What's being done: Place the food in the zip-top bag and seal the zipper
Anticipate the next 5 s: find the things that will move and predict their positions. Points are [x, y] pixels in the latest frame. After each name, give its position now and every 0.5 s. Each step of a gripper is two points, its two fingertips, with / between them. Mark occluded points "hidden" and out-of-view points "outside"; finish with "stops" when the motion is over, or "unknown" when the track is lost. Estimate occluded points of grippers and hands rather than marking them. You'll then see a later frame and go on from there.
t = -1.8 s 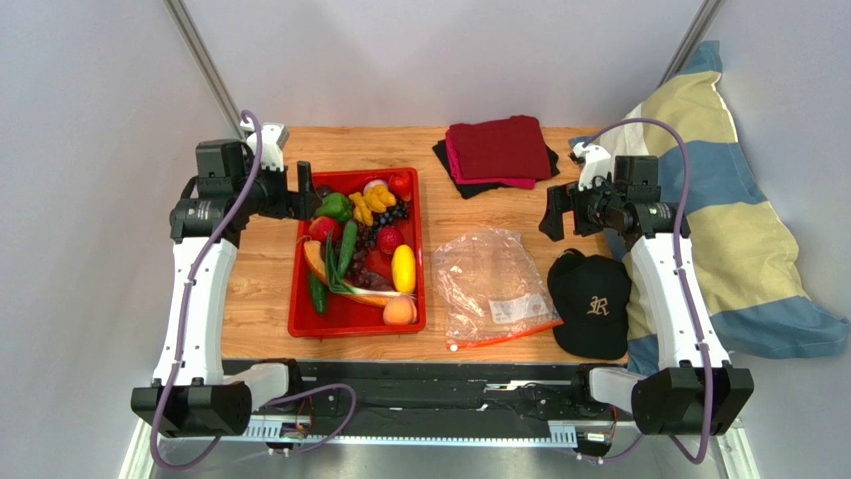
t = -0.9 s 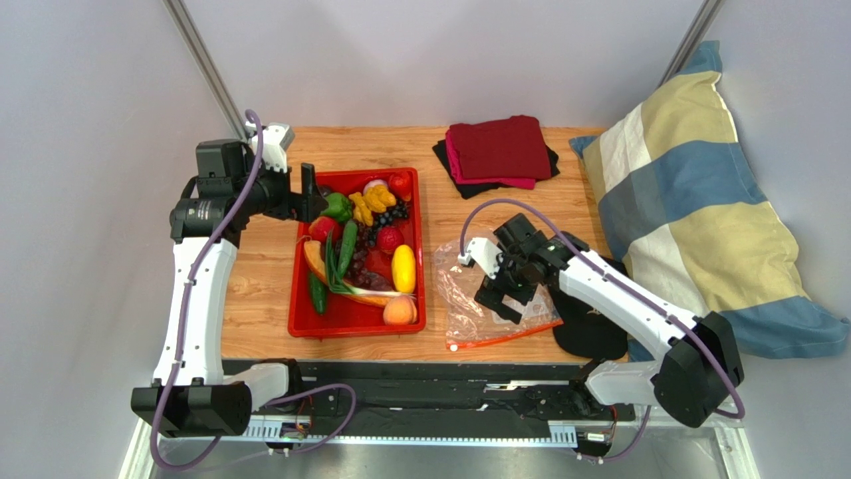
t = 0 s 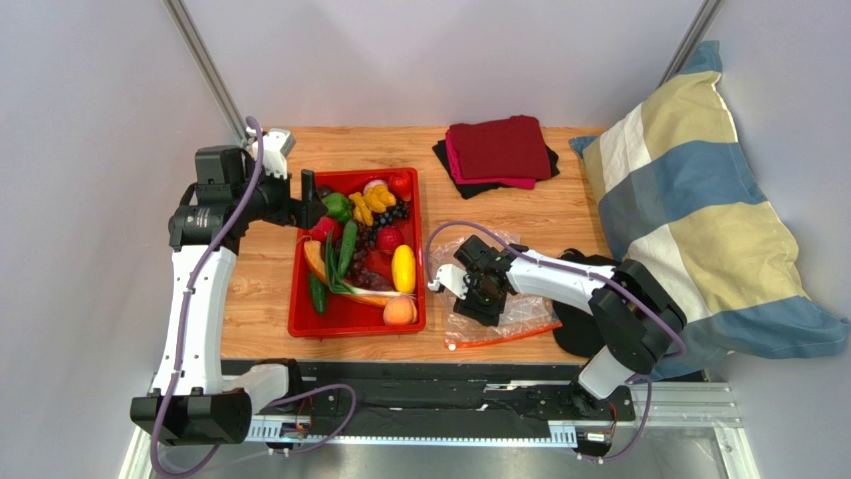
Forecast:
clear zip-top bag with orange zipper: [492, 289] [492, 278] [486, 259] [484, 251] [484, 251] [490, 238] [490, 222] [481, 220] [476, 223] [466, 217] [459, 216]
robot's left gripper: [291, 200]/[326, 209] [298, 197]/[332, 208] [354, 213]/[379, 227] [379, 221]/[400, 242] [376, 219]/[397, 242] [376, 219]/[397, 241] [390, 207]/[410, 219] [423, 207]/[447, 213] [438, 212]/[442, 213] [447, 207]/[447, 207] [448, 202]/[448, 202]
robot's right gripper: [485, 324]/[489, 309] [485, 296]/[485, 296] [481, 238]/[481, 238] [472, 290]/[487, 265] [494, 309]/[500, 285] [498, 290]/[498, 290] [482, 229]/[482, 229] [468, 217]/[468, 217] [461, 220]/[461, 220] [464, 210]/[484, 206] [455, 207]/[476, 201]

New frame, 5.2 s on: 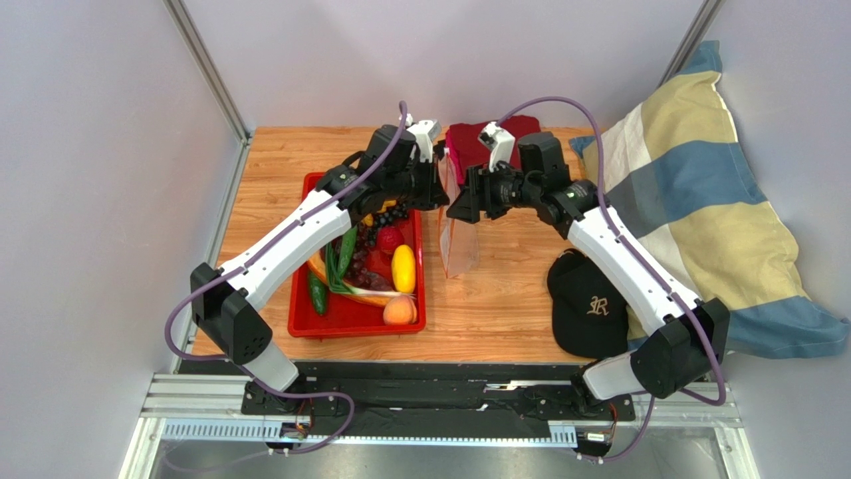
clear zip-top bag with orange zipper: [459, 218] [456, 214] [464, 243] [465, 251] [468, 249] [471, 250] [474, 250] [483, 250] [487, 249] [488, 247] [481, 241]
dark red toy steak with orange rim: [354, 277] [354, 277] [354, 277] [354, 277] [354, 277] [354, 277] [354, 277] [354, 277] [353, 276] [341, 267] [312, 232]
long green chili pepper: [346, 251] [346, 251] [346, 251] [346, 251] [346, 251] [346, 251] [346, 251] [346, 251] [346, 251] [353, 252] [368, 255]
robot's left gripper: [449, 201]/[449, 201] [416, 199]/[416, 199] [413, 211]/[413, 211] [397, 226]/[406, 231] [328, 222]/[346, 226] [298, 254]/[311, 250] [304, 285]/[324, 273] [304, 271]/[319, 259] [308, 269]/[322, 257] [311, 257]/[311, 257] [287, 225]/[287, 225]
robot's right gripper: [449, 212]/[466, 206] [491, 203]/[491, 203] [497, 229]/[497, 229] [483, 242]/[483, 242] [479, 228]/[479, 228] [479, 227]/[479, 227] [478, 228]/[478, 228] [478, 227]/[478, 227] [478, 226]/[478, 226] [477, 224]/[477, 224] [472, 216]/[472, 216]

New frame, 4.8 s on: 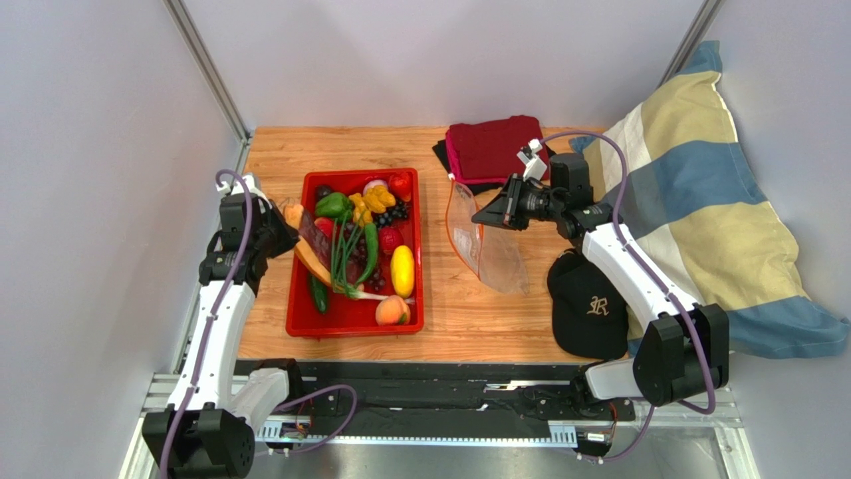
clear zip-top bag with orange zipper: [485, 243] [472, 234] [461, 221] [461, 212] [468, 208] [468, 205] [482, 208] [491, 223] [478, 228] [472, 239] [467, 239]
dark red toy steak with orange rim: [320, 249] [309, 195] [364, 145] [419, 135] [438, 148] [441, 174] [445, 195] [443, 205] [462, 210] [468, 233] [467, 244]
green spring onion: [355, 270] [337, 309] [334, 297] stops
robot's left gripper: [294, 233]/[294, 233] [262, 170]/[262, 170] [343, 119]/[343, 119] [395, 98]/[395, 98] [418, 118]/[418, 118] [424, 140]/[424, 140] [434, 163]/[434, 163] [413, 173]/[413, 173] [435, 174]/[435, 174] [450, 203]/[450, 203] [443, 210]/[456, 209]
robot's right gripper: [473, 218]/[473, 218] [468, 206]/[468, 206] [462, 194]/[462, 194] [467, 192]/[467, 192] [465, 180]/[465, 180] [462, 180]/[462, 180] [458, 177]/[458, 177] [459, 174]/[459, 174] [449, 178]/[449, 178] [442, 174]/[442, 174] [438, 179]/[438, 179]

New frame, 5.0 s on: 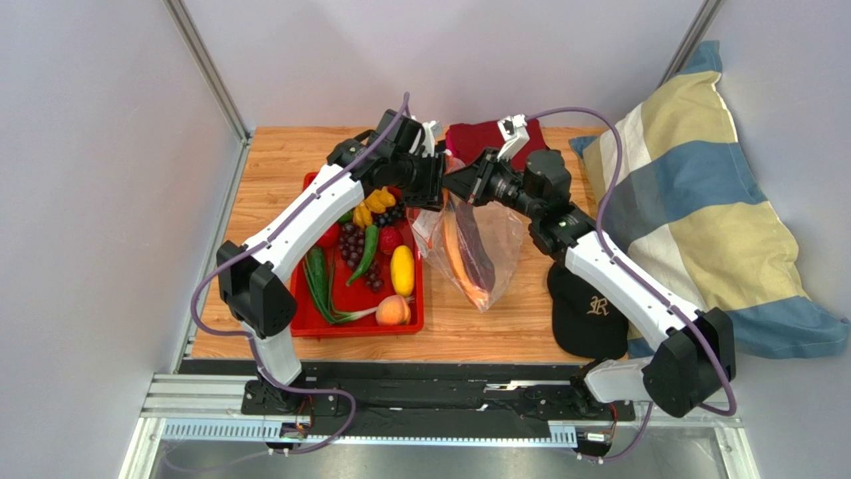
clear zip-top bag with orange zipper: [468, 239] [454, 220] [455, 233] [467, 250] [472, 254] [474, 254] [461, 248] [448, 245] [460, 247] [461, 247] [468, 239]
dark red toy steak with orange rim: [468, 245] [455, 224] [454, 240] [471, 258] [478, 263] [480, 263] [462, 256] [448, 253] [461, 258] [464, 257] [473, 246]
bunch of red grapes: [358, 253] [358, 253] [358, 253] [358, 253] [358, 253] [360, 255] [344, 225] [368, 172] [420, 172] [438, 202] [448, 232]
long green chili pepper: [366, 255] [366, 255] [366, 255] [366, 255] [369, 254] [372, 255] [379, 267] [369, 276] stops
robot's left gripper: [443, 209]/[456, 209] [414, 200]/[431, 203] [364, 203]/[395, 217] [335, 234]/[359, 243] [337, 243]/[364, 238] [351, 254]/[361, 251] [338, 221]/[338, 221] [359, 172]/[359, 172] [419, 172]/[419, 172] [435, 194]/[435, 194] [450, 236]/[456, 236]
robot's right gripper: [438, 179]/[438, 179] [456, 178]/[456, 178] [463, 202]/[463, 202] [470, 214]/[470, 214] [470, 215]/[470, 215] [471, 214]/[471, 214] [464, 211]/[464, 211] [453, 203]/[453, 203] [457, 203]/[457, 203] [459, 201]/[459, 201] [457, 194]/[457, 194]

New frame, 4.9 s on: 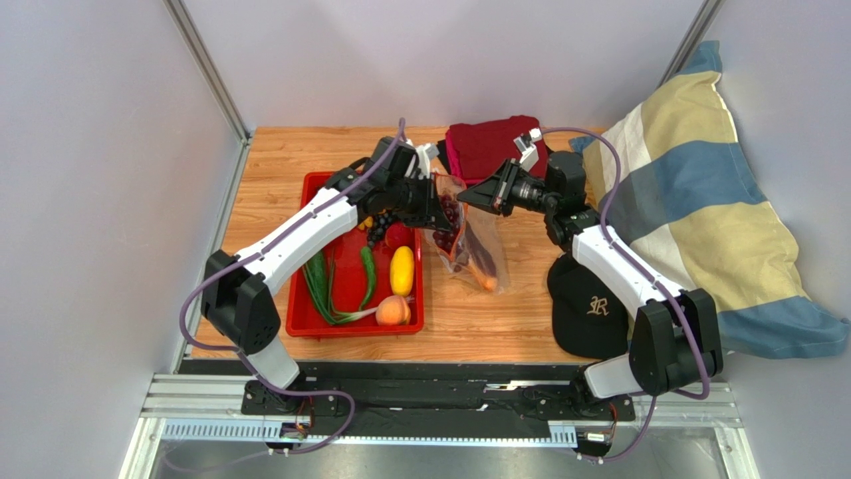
clear zip-top bag with orange zipper: [468, 239] [466, 239] [464, 236] [450, 230] [434, 237] [442, 238] [454, 239] [454, 239] [453, 237] stops
dark red toy steak with orange rim: [472, 246] [476, 246] [474, 242] [453, 234] [430, 240] [439, 246] stops
bunch of red grapes: [448, 230] [446, 237] [444, 239] [441, 238] [440, 250] [447, 261] stops
red apple: hidden hidden [322, 230] [322, 230] [322, 230] [322, 230] [322, 230] [322, 230] [324, 230] [330, 201] [396, 156]
robot's left gripper: [449, 228]/[449, 228] [415, 210]/[440, 216] [379, 234]/[406, 234] [413, 239]/[413, 239] [400, 225]/[400, 225] [406, 212]/[408, 212] [343, 191]/[371, 193] [310, 202]/[339, 218] [311, 224]/[332, 244] [318, 224]/[338, 241] [369, 139]/[392, 161]
robot's right gripper: [457, 195]/[457, 195] [458, 193]/[458, 193] [458, 192]/[458, 192] [458, 192]/[458, 192] [467, 213]/[467, 213] [479, 217]/[479, 217] [480, 222]/[480, 222] [479, 220]/[479, 220] [477, 217]/[477, 217] [475, 214]/[475, 214] [473, 211]/[473, 211]

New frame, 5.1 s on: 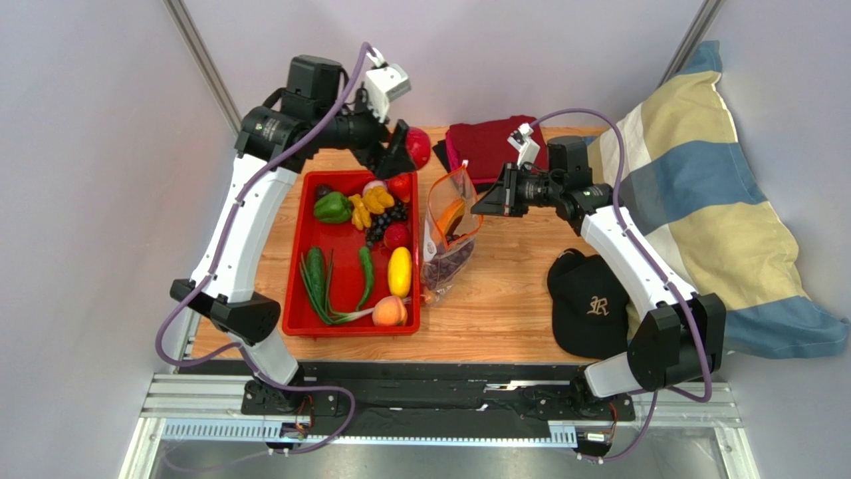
red apple: [414, 148] [440, 198] [452, 223] stops
green bell pepper: [332, 208] [332, 208] [332, 208] [332, 208] [333, 209] [331, 214] [337, 203] [394, 184] [440, 200] [437, 241] [435, 245]
yellow ginger root: [371, 205] [371, 205] [371, 205] [371, 205] [371, 206] [369, 208] [362, 212] [350, 221] [344, 226] stops
robot's left gripper: [394, 141]/[414, 165] [440, 186]/[458, 207] [385, 162]/[409, 180] [324, 194]/[350, 201] [326, 197]/[339, 220] [333, 202]/[340, 226] [336, 212]/[341, 231] [397, 135]/[410, 160] [430, 204]/[450, 213] [423, 214]/[446, 231] [354, 195]/[378, 201]

